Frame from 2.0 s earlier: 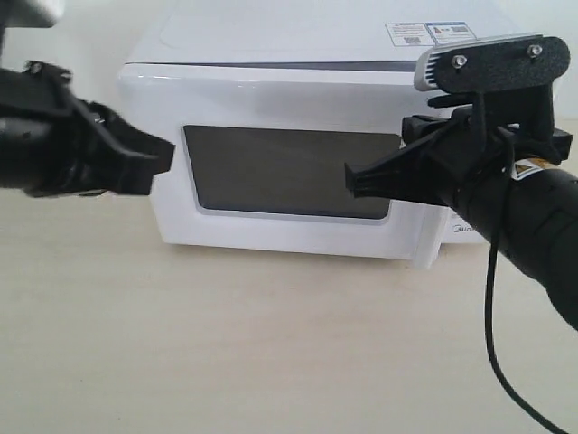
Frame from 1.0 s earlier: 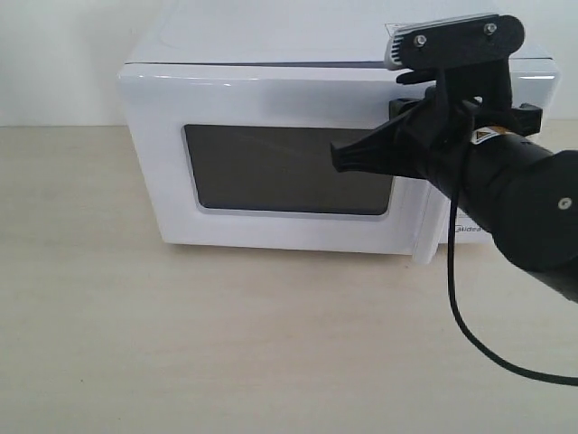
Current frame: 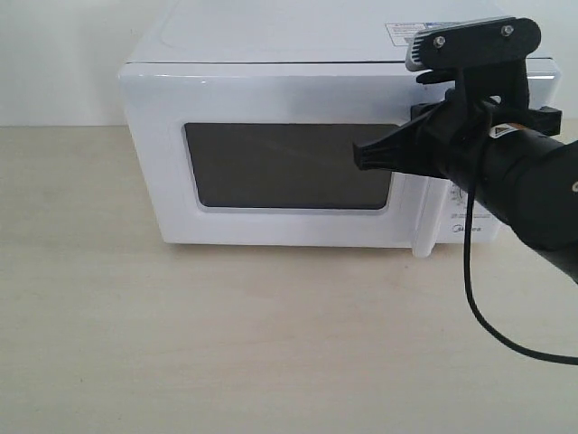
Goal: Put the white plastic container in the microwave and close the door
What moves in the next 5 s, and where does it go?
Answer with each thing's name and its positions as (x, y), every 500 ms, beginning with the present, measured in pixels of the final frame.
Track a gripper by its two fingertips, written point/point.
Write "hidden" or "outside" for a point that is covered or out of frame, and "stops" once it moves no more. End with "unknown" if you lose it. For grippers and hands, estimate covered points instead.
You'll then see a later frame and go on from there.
robot's right gripper: (420, 113)/(420, 113) (423, 98)/(423, 98) (401, 120)/(401, 120) (400, 151)/(401, 151) (417, 138)/(417, 138) outside outside outside outside outside outside

